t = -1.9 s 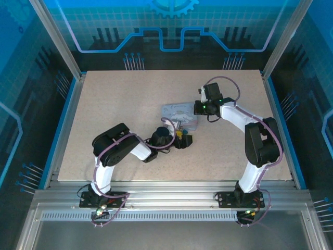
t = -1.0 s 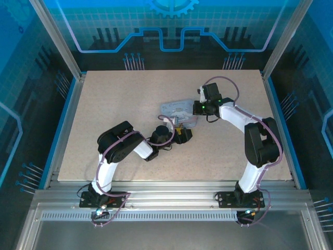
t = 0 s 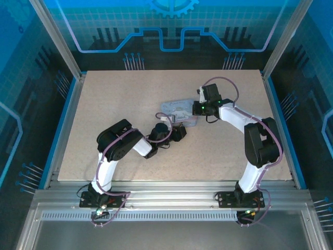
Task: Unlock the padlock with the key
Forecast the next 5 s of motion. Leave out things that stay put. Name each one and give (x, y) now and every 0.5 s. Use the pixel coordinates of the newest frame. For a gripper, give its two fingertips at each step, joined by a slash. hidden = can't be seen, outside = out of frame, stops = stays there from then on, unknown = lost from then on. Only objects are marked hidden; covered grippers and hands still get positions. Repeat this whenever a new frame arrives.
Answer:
light blue tin box: (178, 114) (178, 115) (177, 118) (176, 121) (176, 121) (177, 120) (178, 118) stops
small blue padlock: hidden (183, 131) (180, 135) (178, 139) (178, 139) (180, 136) (182, 132) (182, 131) (182, 130) stops
small metal key: hidden hidden (198, 116) (199, 124) (198, 133) (197, 135) (194, 133) (191, 134) (189, 134) stops
robot's left gripper: (182, 129)/(186, 129) (181, 130)/(182, 130) (178, 135)/(178, 135) (177, 138)/(177, 138) (177, 138)/(177, 137) (178, 136)/(179, 135) (180, 131)/(180, 131) (180, 130)/(181, 129) stops
robot's right gripper: (194, 109)/(194, 109) (196, 112)/(196, 112) (200, 117)/(200, 117) (201, 127)/(201, 127) (200, 134)/(200, 134) (199, 137)/(199, 137) (196, 134)/(196, 134) (194, 135)/(194, 135) (190, 134)/(190, 135) (188, 134)/(188, 135) (187, 134)/(187, 134)

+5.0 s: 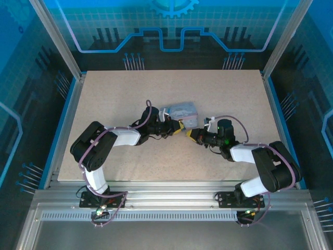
robot's right gripper: (187, 134)/(187, 134) (187, 132)/(187, 133) (186, 132)/(186, 132) (185, 132)/(185, 132) (184, 130)/(184, 130) (184, 130)/(184, 130) (185, 133)/(185, 133) (185, 132)/(185, 133) (190, 132)/(191, 134) (188, 134)/(192, 135) (180, 137)/(187, 136)

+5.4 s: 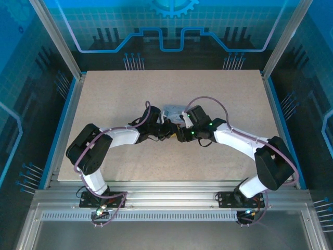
robot's left gripper: (179, 132)/(179, 131) (179, 132)/(179, 131) (179, 131)/(179, 131) (178, 132)/(179, 132) (175, 136)/(178, 133) (171, 135)/(175, 131) (168, 133)/(173, 129) (166, 132)/(171, 128) (164, 130)/(169, 126) (162, 128)/(167, 124) (163, 124)/(168, 120)
robot's right gripper: (179, 136)/(185, 134) (179, 136)/(184, 135) (179, 137)/(183, 135) (181, 138)/(181, 138) (180, 141)/(180, 141) (180, 143)/(181, 143) (183, 144)/(184, 144) stops

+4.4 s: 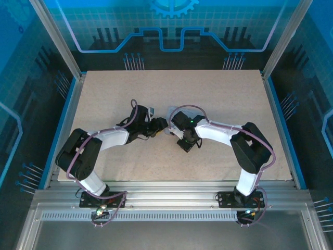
robot's left gripper: (162, 129)/(167, 125) (163, 124)/(168, 120) (163, 123)/(168, 120) (163, 123)/(168, 120) (163, 123)/(168, 120) (162, 123)/(168, 119) (162, 123)/(168, 119) (153, 122)/(160, 117) (146, 134)/(154, 129) (145, 140)/(152, 135) (145, 140)/(152, 134)
robot's right gripper: (186, 145)/(186, 145) (185, 145)/(186, 144) (186, 143)/(186, 143) (186, 143)/(186, 143) (186, 142)/(186, 142) (184, 141)/(184, 141) (179, 142)/(179, 142) (182, 140)/(183, 140) (196, 131)/(196, 131) (220, 128)/(220, 128) (218, 130)/(219, 130)

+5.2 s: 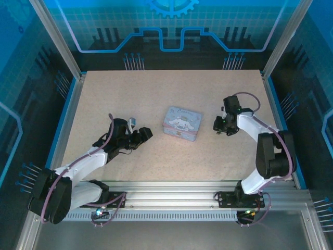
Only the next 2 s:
robot's left gripper: (145, 140)/(152, 134) (138, 135)/(151, 128) (114, 118)/(133, 116) (104, 120)/(122, 119) (107, 119)/(125, 118)
robot's right gripper: (216, 128)/(222, 129) (215, 121)/(232, 124) (221, 118)/(240, 119) (220, 119)/(239, 119) (216, 117)/(234, 116)

